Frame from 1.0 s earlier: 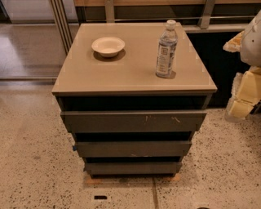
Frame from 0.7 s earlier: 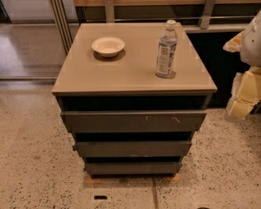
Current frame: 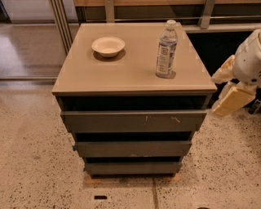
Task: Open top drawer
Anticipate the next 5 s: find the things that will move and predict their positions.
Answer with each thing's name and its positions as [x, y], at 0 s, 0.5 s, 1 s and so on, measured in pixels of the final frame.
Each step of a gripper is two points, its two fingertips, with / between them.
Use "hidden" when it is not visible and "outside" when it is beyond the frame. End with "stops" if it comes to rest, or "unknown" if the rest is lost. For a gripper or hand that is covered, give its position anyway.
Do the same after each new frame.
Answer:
robot gripper: [212, 79]/[212, 113] [191, 111]/[191, 121] [182, 122]/[183, 125] [179, 124]/[180, 126] [176, 125]/[177, 128] [168, 119]/[169, 133] [164, 100]/[165, 150] [157, 101]/[158, 149] [148, 105]/[151, 150] [148, 105]/[151, 150] [148, 107]/[153, 152]

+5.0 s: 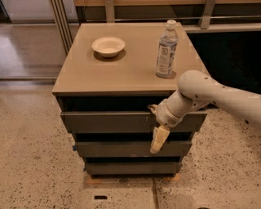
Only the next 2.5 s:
gray drawer: [134, 116] [134, 118] [134, 121] [134, 125] [134, 132] [134, 137]
robot gripper: [148, 107]/[153, 152] [147, 111]/[155, 153] [146, 116]/[158, 159] [146, 123]/[161, 166] [148, 132]/[166, 177] [150, 140]/[170, 185]

